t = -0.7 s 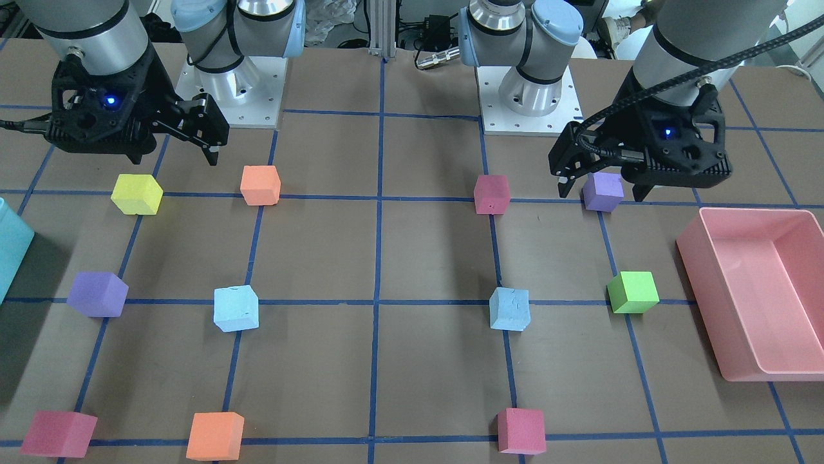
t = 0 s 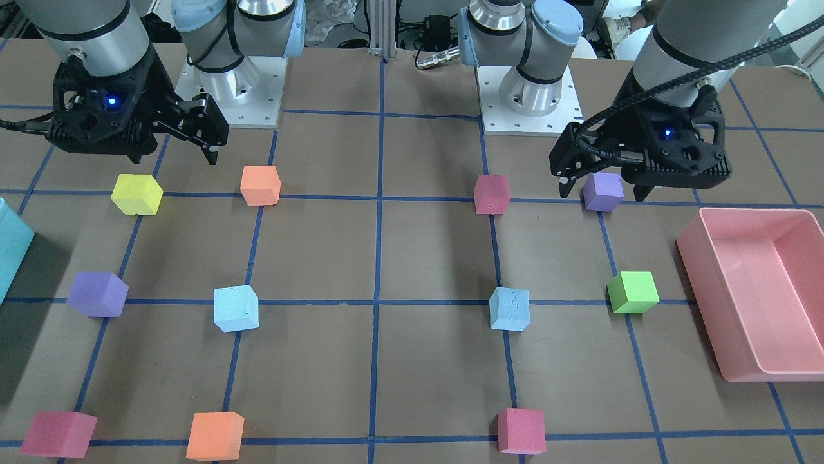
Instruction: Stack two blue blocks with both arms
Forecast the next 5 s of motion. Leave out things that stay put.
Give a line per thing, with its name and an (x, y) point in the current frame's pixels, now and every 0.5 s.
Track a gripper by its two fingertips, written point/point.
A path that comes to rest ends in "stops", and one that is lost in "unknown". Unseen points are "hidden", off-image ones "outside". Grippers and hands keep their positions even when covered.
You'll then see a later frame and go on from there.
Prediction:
light blue block: (236, 308) (236, 308) (236, 308) (236, 308) (236, 308) (236, 308) (235, 312) (237, 329) (284, 348) (332, 367) (366, 379)
robot's left gripper: (634, 195)/(566, 192) (633, 193)/(565, 190) (629, 190)/(561, 187) (602, 236)/(541, 233) (555, 272)/(504, 270) (539, 286)/(491, 283) (536, 304)/(489, 300) (532, 307)/(486, 303) (526, 309)/(489, 305) (523, 313)/(497, 310) (528, 318)/(500, 315)
robot's right gripper: (213, 161)/(144, 160) (217, 168)/(148, 167) (228, 228)/(164, 229) (238, 296)/(179, 298) (248, 316)/(193, 322) (259, 301)/(209, 306) (254, 302)/(220, 306) (247, 321)/(215, 323) (305, 353)/(271, 351) (368, 371)/(337, 367) (384, 370)/(354, 366)

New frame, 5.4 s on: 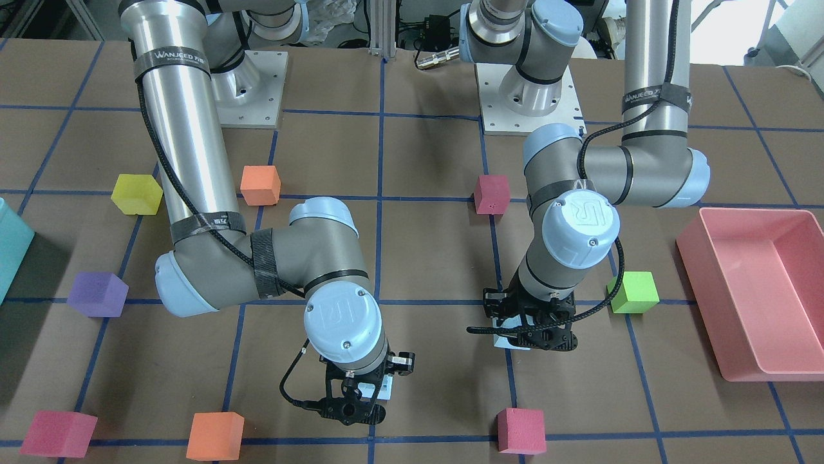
light blue block: (512, 327) (511, 335) (511, 338) (510, 340) (501, 340) (468, 344) (410, 357) (373, 365) stops
robot's left gripper: (528, 325)/(501, 322) (528, 333)/(500, 330) (525, 336)/(497, 333) (525, 336)/(497, 334) (525, 337)/(496, 335) (482, 347)/(452, 346) (422, 358)/(391, 357) (396, 365)/(365, 364) (387, 364)/(356, 363) (405, 363)/(349, 360) (482, 319)/(420, 312)
robot's right gripper: (389, 370)/(359, 366) (390, 371)/(360, 368) (392, 378)/(361, 375) (392, 376)/(353, 371) (385, 351)/(331, 344) (305, 306)/(243, 299) (253, 226)/(188, 221) (255, 188)/(193, 183) (241, 195)/(177, 190) (230, 190)/(165, 184) (225, 181)/(159, 178)

